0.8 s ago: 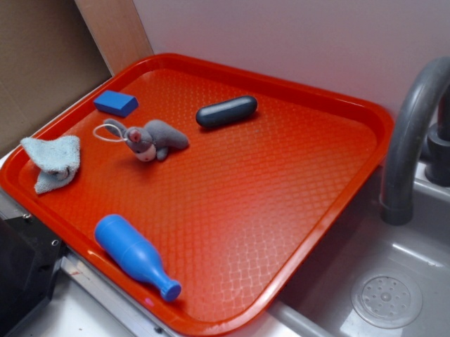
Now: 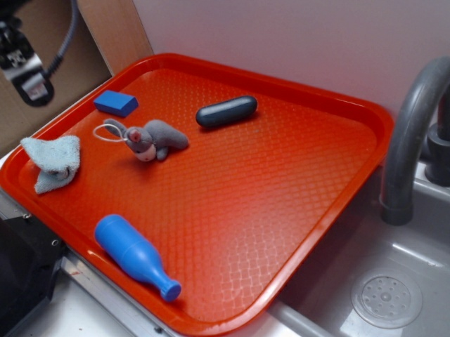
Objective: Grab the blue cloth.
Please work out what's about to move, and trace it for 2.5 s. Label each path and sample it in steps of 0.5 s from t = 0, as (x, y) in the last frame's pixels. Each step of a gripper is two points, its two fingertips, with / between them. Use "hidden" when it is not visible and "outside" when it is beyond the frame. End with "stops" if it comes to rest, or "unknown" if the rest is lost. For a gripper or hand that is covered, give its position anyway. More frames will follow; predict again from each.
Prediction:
light blue cloth: (53, 161) (52, 162) (52, 160) (56, 148) (65, 96) (79, 31)
black robot gripper: (40, 103)/(0, 59) (54, 163)/(5, 124) (56, 198)/(17, 167) (68, 164)/(39, 143) (51, 86)/(36, 81) (46, 2)/(32, 0)

